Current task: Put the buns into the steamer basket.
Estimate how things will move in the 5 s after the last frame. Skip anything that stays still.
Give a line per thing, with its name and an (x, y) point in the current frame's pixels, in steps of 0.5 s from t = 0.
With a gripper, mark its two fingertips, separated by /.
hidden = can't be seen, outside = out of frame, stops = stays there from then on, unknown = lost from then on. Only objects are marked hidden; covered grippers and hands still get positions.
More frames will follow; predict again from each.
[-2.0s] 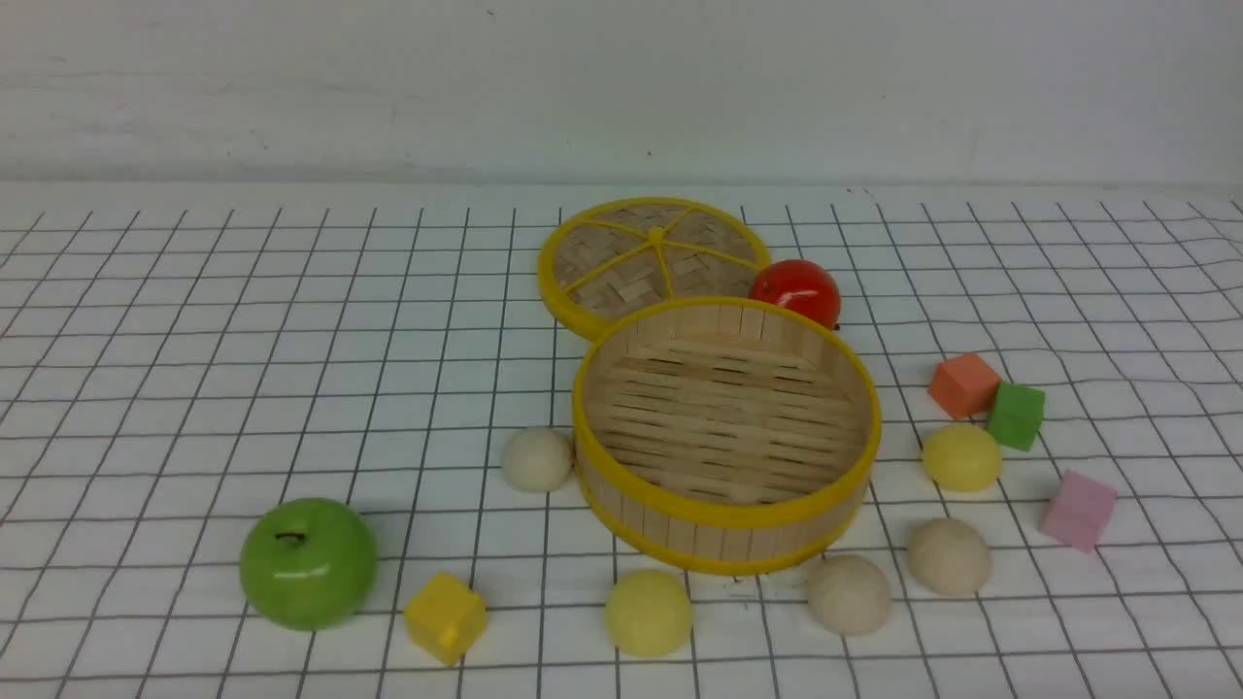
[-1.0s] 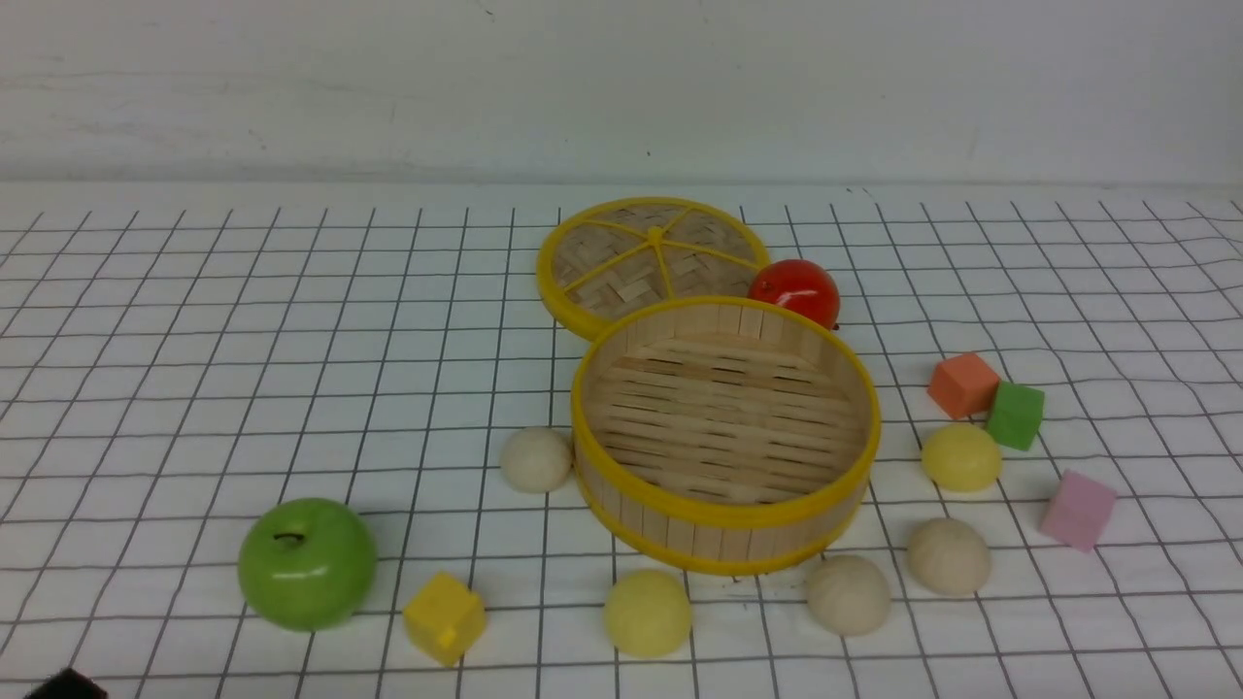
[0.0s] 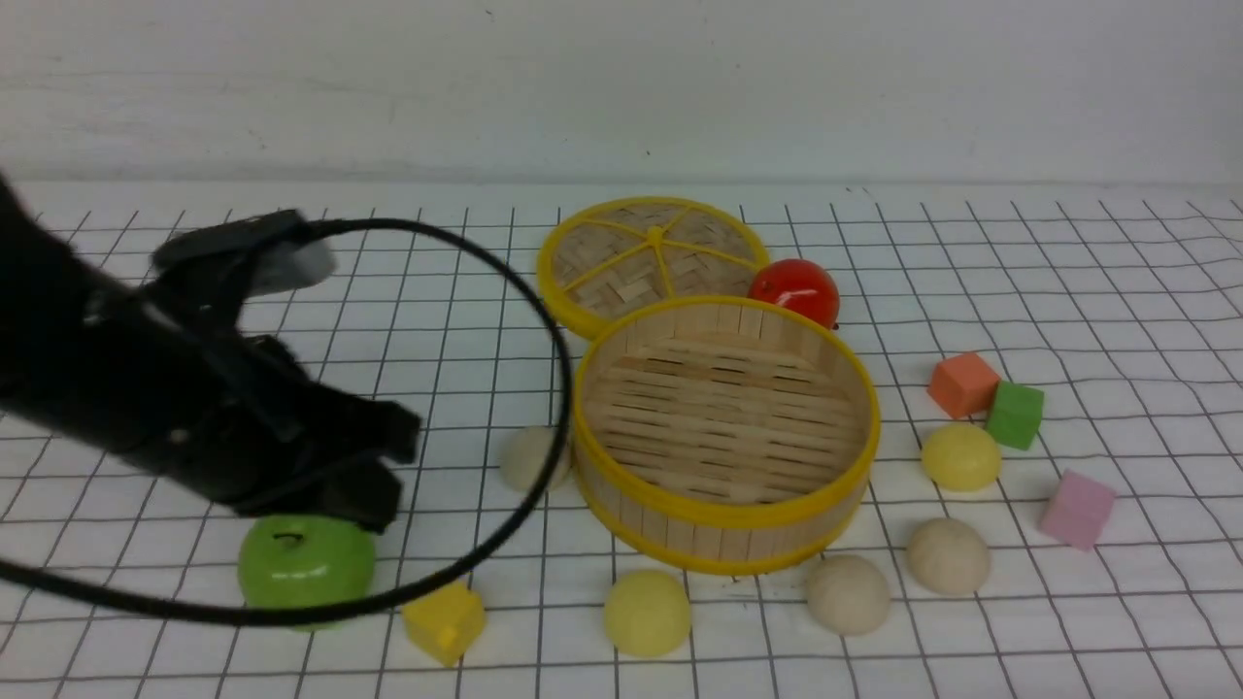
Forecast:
white bun: (538, 458) (538, 458) (538, 458) (535, 457) (577, 443) (669, 418) (662, 429) stops
robot's left gripper: (381, 511)/(381, 511) (534, 456)/(542, 457) (529, 414)/(564, 427) (532, 435)/(559, 445) (541, 361)/(541, 361) (675, 400)/(689, 406) (637, 347)/(698, 362) (454, 282)/(454, 282) (185, 620)/(185, 620) (192, 650)/(192, 650) (192, 652)/(192, 652)
robot's right gripper: outside outside outside outside outside outside outside outside outside (989, 578)/(992, 577) (839, 558)/(890, 545)

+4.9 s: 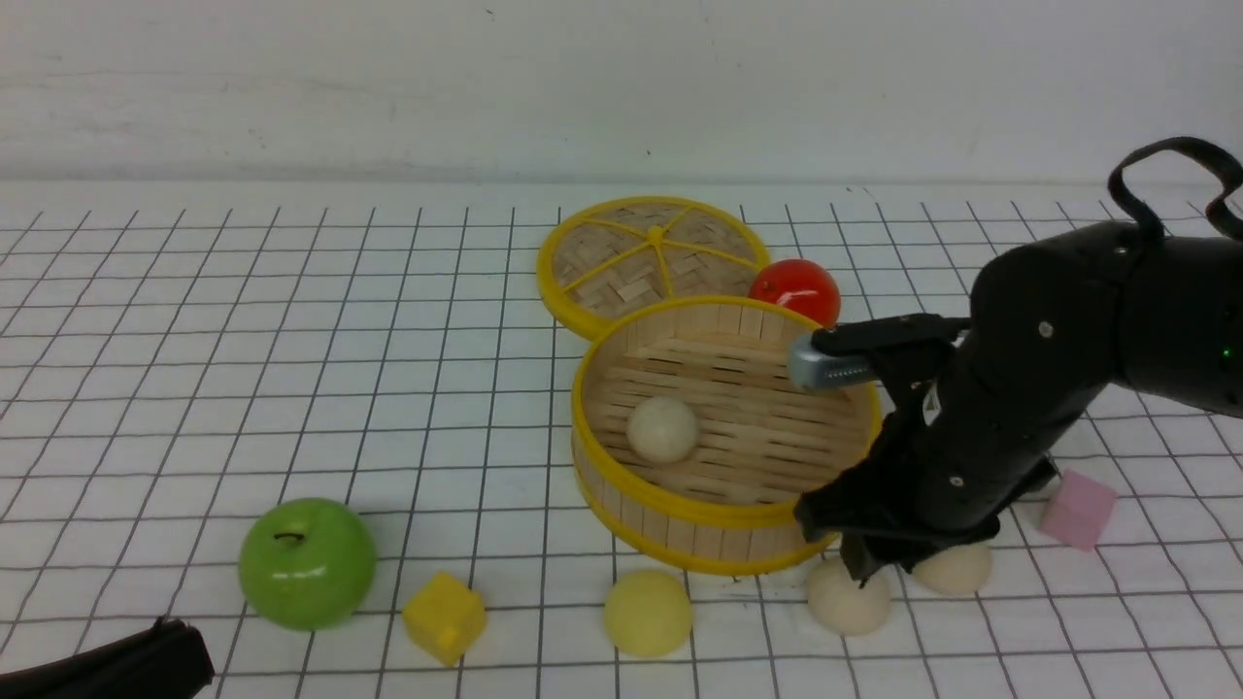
white bun: (849, 594) (849, 594) (809, 519) (769, 445) stops
white bun: (948, 555) (948, 555) (948, 555) (948, 555) (948, 555) (948, 555) (948, 556) (966, 530) (850, 395) (799, 386) (793, 391)
robot's right gripper: (847, 563)/(892, 551) (827, 579)/(869, 568) (873, 580)/(877, 579) (768, 424)/(777, 422) (769, 394)/(843, 379) (945, 531)/(992, 529) (925, 530)/(969, 529) (959, 522)/(962, 521) (838, 324)/(843, 324) (772, 379)/(811, 369) (947, 415)/(1013, 402)

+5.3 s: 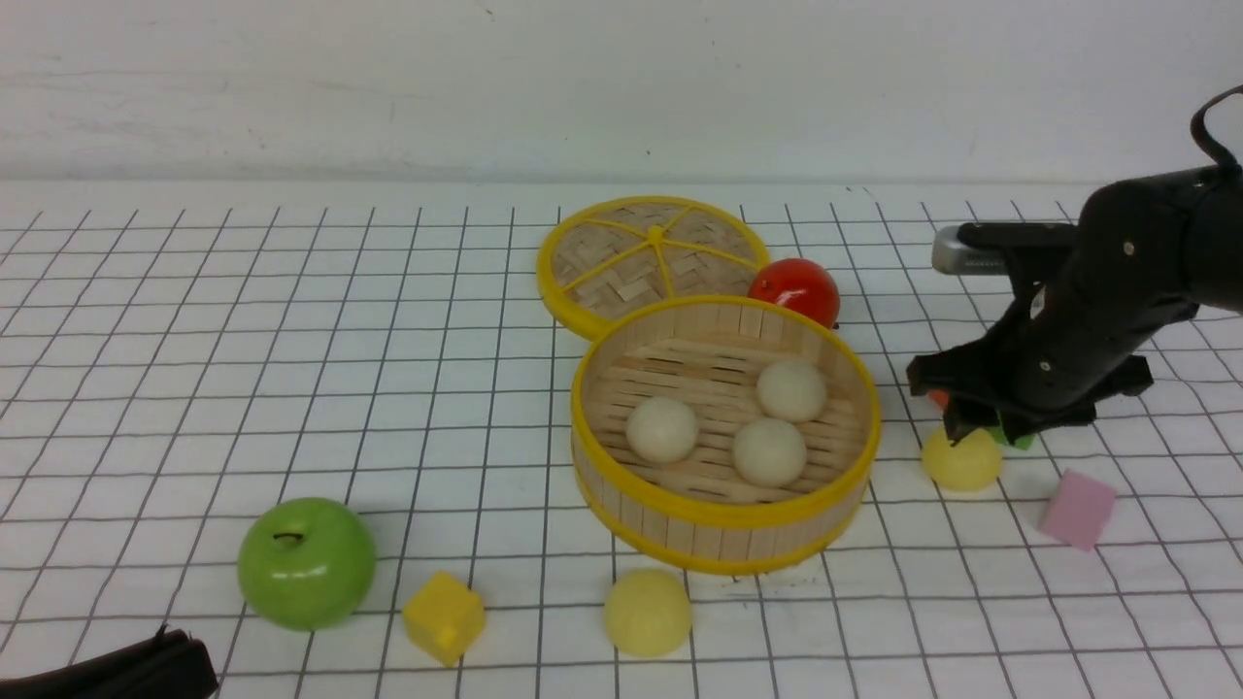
yellow bun: (961, 456) (960, 456) (925, 380) (749, 364) (700, 366) stops
robot's left gripper: (191, 660)/(199, 666) (191, 660)/(200, 667) (190, 659)/(201, 667) (190, 659)/(202, 668) (188, 658)/(203, 669) (188, 657)/(204, 669) (187, 657)/(205, 671) (186, 657)/(207, 672) (187, 665)/(209, 682) (186, 665)/(211, 683) (30, 582)/(43, 585)
robot's right gripper: (948, 430)/(1002, 428) (927, 437)/(965, 436) (960, 378)/(963, 378) (716, 328)/(722, 327) (677, 337)/(740, 323) (941, 370)/(964, 368) (1181, 513)/(1181, 513) outside outside stops

